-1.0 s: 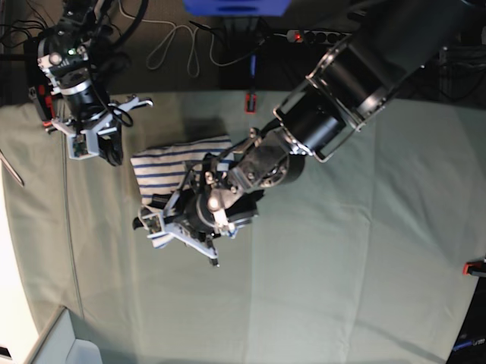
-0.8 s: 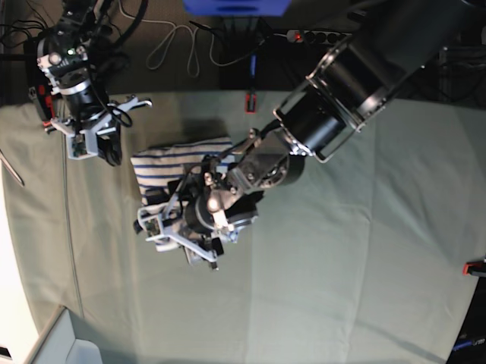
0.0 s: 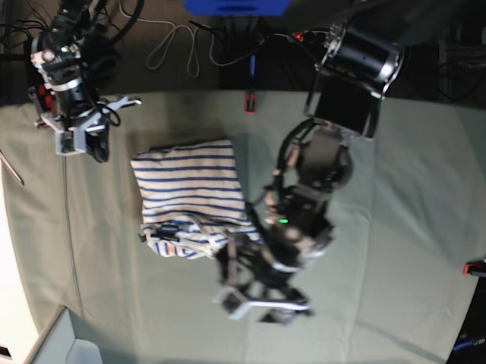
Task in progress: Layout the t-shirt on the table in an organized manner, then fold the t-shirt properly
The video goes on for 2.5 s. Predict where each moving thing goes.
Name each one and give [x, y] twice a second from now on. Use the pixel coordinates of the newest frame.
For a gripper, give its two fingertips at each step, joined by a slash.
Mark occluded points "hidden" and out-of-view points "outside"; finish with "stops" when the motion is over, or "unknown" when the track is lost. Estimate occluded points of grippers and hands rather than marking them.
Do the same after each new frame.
robot's left gripper: [252, 312]/[224, 280] [393, 189]/[392, 189] [365, 60]/[365, 60] [323, 17]/[323, 17] [349, 38]/[349, 38] unknown
robot's right gripper: [108, 157]/[106, 158] [87, 108]/[85, 108] [125, 35]/[124, 36] [153, 14]/[152, 14] [129, 14]/[128, 14] unknown

